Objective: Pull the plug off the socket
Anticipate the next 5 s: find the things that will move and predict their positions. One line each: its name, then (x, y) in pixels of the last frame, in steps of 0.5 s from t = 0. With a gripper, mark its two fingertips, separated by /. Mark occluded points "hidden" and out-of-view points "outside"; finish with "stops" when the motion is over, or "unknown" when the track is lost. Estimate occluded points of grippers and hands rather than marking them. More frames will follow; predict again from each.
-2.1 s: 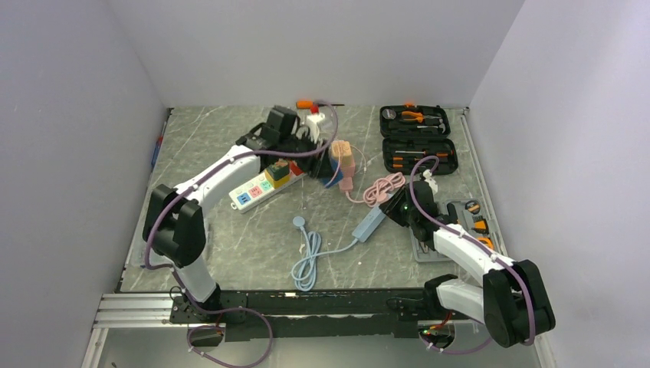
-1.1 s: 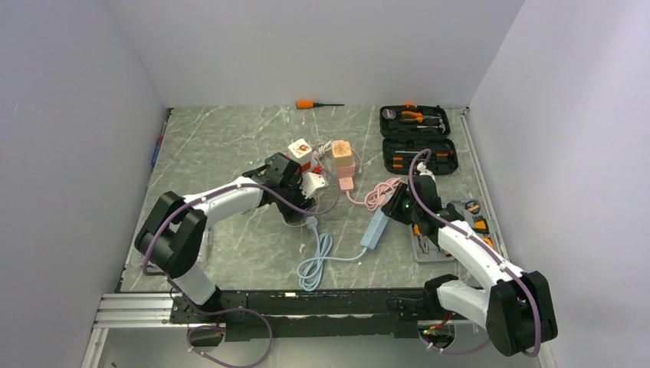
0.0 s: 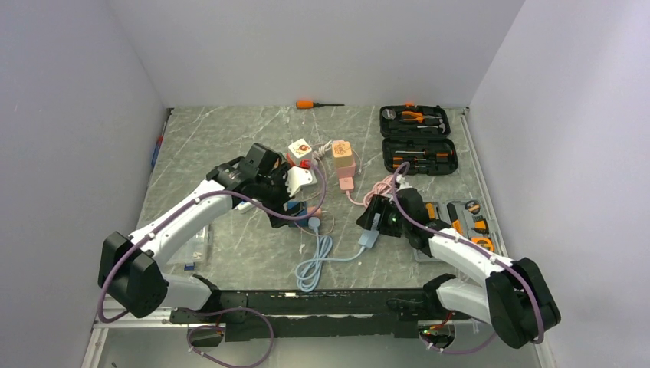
light blue power strip: (373, 228) (377, 215) (380, 205) (378, 205) (374, 206) (373, 205) (373, 203) (372, 206) (370, 208) stops
coiled light blue cable: (315, 259) (323, 261) (330, 262) stops
coiled pink cable: (379, 192) (375, 180) (372, 170) (369, 168) (364, 167) (359, 166) (351, 174) stops
robot's left gripper: (285, 195)/(294, 222) (285, 194)/(292, 221) (314, 152)/(310, 186) (352, 168)/(346, 196) (366, 166)/(360, 194) (366, 175)/(362, 190) (362, 183)/(362, 184) (358, 181)/(357, 181) stops
robot's right gripper: (357, 221)/(377, 226) (369, 222)/(376, 223) (370, 213)/(377, 213) (367, 213)/(374, 212) (362, 211)/(369, 210) (364, 210)/(370, 209) (365, 208)/(372, 207) (360, 200)/(371, 199) (358, 190)/(369, 189) (353, 196)/(365, 195) (358, 193)/(365, 193)

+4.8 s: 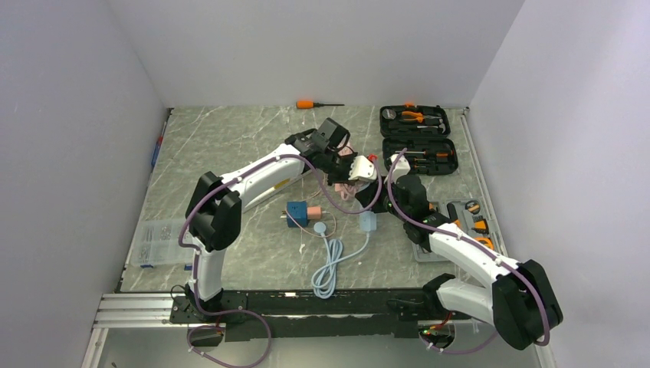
light blue power strip: (367, 206) (367, 203) (368, 202) (373, 200) (370, 202) (371, 199) (368, 199) (367, 199) (365, 198) (370, 193) (381, 187)
coiled light blue cable: (328, 263) (329, 263) (332, 263) (336, 262) (338, 262) (343, 261) (344, 261) (343, 262) (342, 262) (346, 259) (352, 252)
coiled pink cable: (347, 175) (345, 171) (346, 170) (350, 171) (349, 177) (347, 179) (345, 179) (344, 179) (343, 181) (342, 187) (342, 193)
robot's left gripper: (355, 183)/(355, 184) (353, 178)/(353, 179) (354, 173)/(351, 185) (351, 165)/(344, 192) (359, 164)/(347, 193) (354, 179)/(341, 199) (350, 187)/(341, 200) (345, 194)/(344, 194) (344, 193)/(342, 196) (342, 196)/(339, 199) (341, 208)/(338, 210)
robot's right gripper: (357, 194)/(364, 193) (360, 190)/(366, 191) (362, 191)/(369, 192) (367, 190)/(373, 190) (354, 196)/(360, 192) (354, 197)/(360, 192) (352, 196)/(358, 191) (349, 198)/(355, 192) (349, 196)/(355, 191) (351, 195)/(357, 190) (375, 173)/(383, 171)

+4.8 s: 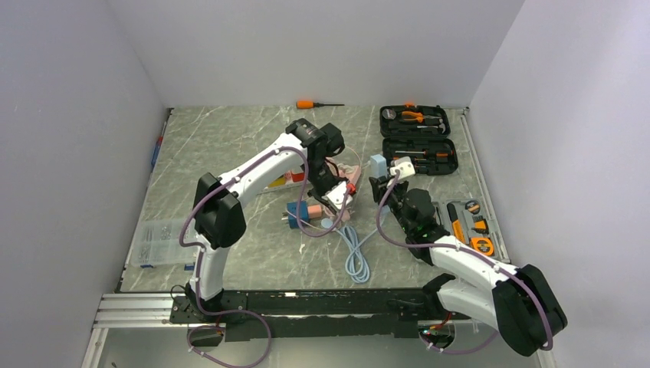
blue cube socket: (298, 213) (298, 213) (298, 213) (298, 213) (298, 213) (298, 213) (299, 213) (312, 214) stops
small pink plug: (315, 211) (315, 211) (315, 210) (315, 210) (315, 210) (315, 210) (316, 210) (329, 210) stops
coiled light blue cable: (353, 251) (350, 254) (349, 254) (349, 254) (349, 254) (350, 254) (352, 253) (369, 249) stops
coiled pink cable: (339, 198) (348, 181) (348, 173) (349, 165) stops
pink power strip with tan cube: (343, 170) hidden hidden (328, 156) stops
robot's left gripper: (340, 211)/(337, 214) (355, 189)/(353, 192) (361, 171)/(360, 174) (344, 145)/(347, 169) (315, 124)/(325, 154) (271, 155)/(284, 179) (262, 164)/(275, 188) (262, 160)/(277, 185) (263, 163)/(278, 186) stops
robot's right gripper: (371, 176)/(379, 173) (378, 183)/(391, 183) (378, 185)/(398, 189) (380, 186)/(399, 189) (349, 204)/(367, 200) (325, 235)/(328, 232) (338, 237)/(339, 236) (353, 235)/(364, 232) (343, 222)/(353, 219) (330, 204)/(339, 201) (342, 191)/(360, 186)

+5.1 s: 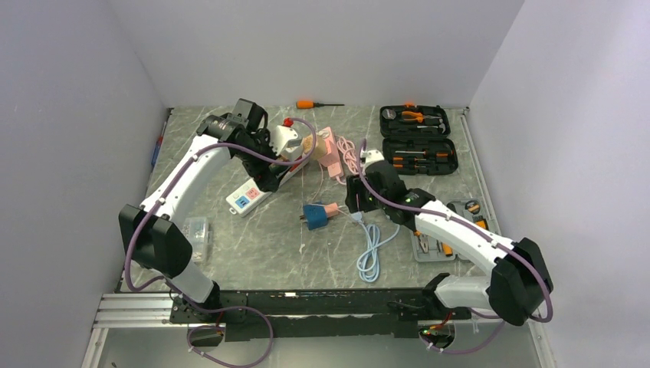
small pink plug: (331, 210) (331, 210) (331, 210) (331, 209) (327, 199) (317, 193) (318, 193) hidden hidden hidden hidden
robot's left gripper: (263, 167)/(277, 190) (274, 180)/(284, 202) (277, 187)/(284, 212) (290, 190)/(293, 218) (293, 186)/(298, 214) (280, 179)/(289, 206) (273, 176)/(284, 201) (269, 175)/(280, 201) (261, 175)/(273, 200) (258, 166)/(270, 192) (249, 158)/(263, 184)
robot's right gripper: (347, 201)/(363, 197) (348, 221)/(364, 215) (358, 220)/(361, 219) (374, 211)/(374, 210) (362, 163)/(362, 163) (321, 180)/(333, 177) (311, 193)/(337, 185) (310, 208)/(335, 194) (303, 224)/(328, 209) (309, 225)/(333, 210) (304, 212)/(324, 200)

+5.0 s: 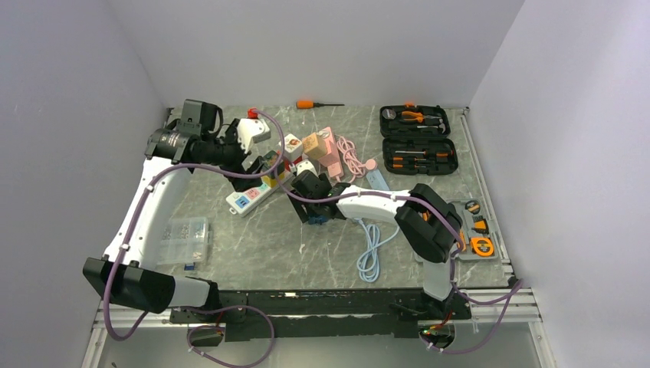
blue cube socket: (317, 215) (322, 232) hidden (323, 216) (321, 221) (318, 228) (316, 229) (314, 229) (314, 230) (330, 239) hidden
small pink plug: hidden hidden (312, 213) (313, 203) (306, 213) (305, 221) (299, 222) (297, 222) (293, 220) (273, 200) (275, 209)
robot's left gripper: (248, 158)/(262, 183) (244, 160)/(256, 188) (246, 162)/(257, 191) (259, 189)/(261, 223) (296, 200)/(289, 234) (302, 202)/(298, 235) (304, 213)/(301, 232) (301, 223)/(298, 233) (292, 215)/(290, 225) (275, 200)/(274, 210) (277, 208)/(276, 218)
robot's right gripper: (304, 213)/(324, 202) (310, 237)/(328, 221) (319, 237)/(332, 226) (319, 228)/(331, 216) (317, 237)/(324, 218) (315, 240)/(322, 219) (311, 240)/(318, 219) (309, 244)/(315, 223) (311, 242)/(318, 221) (334, 243)/(345, 227) (372, 240)/(392, 240)

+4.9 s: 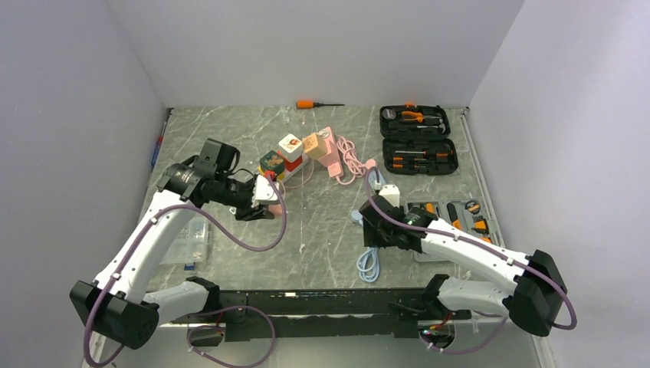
blue cube socket: hidden (389, 252) hidden hidden (368, 236) (365, 231) (365, 233) (365, 233) (365, 233) (365, 233) hidden
small pink plug: (275, 208) (276, 213) (277, 212) (280, 208) (286, 208) (290, 204) (287, 189) (283, 184) (281, 180) (279, 177) (280, 174)
coiled light blue cable: (370, 248) (370, 248) (370, 248) (373, 249) (383, 252) stops
robot's left gripper: (276, 207)/(275, 217) (278, 211)/(277, 220) (278, 210)/(277, 219) (279, 205)/(278, 215) (284, 203)/(282, 213) (289, 202)/(287, 212) (288, 184)/(286, 197) (285, 178)/(284, 191) (285, 176)/(284, 190) (283, 173)/(283, 187) (282, 166)/(284, 179)
robot's right gripper: (369, 238)/(389, 236) (381, 249)/(401, 253) (369, 222)/(389, 225) (327, 239)/(343, 232) (359, 236)/(378, 236) (338, 197)/(365, 195) (311, 207)/(330, 192) (294, 197)/(310, 179) (290, 177)/(300, 166) (294, 171)/(294, 171) (310, 161)/(310, 161)

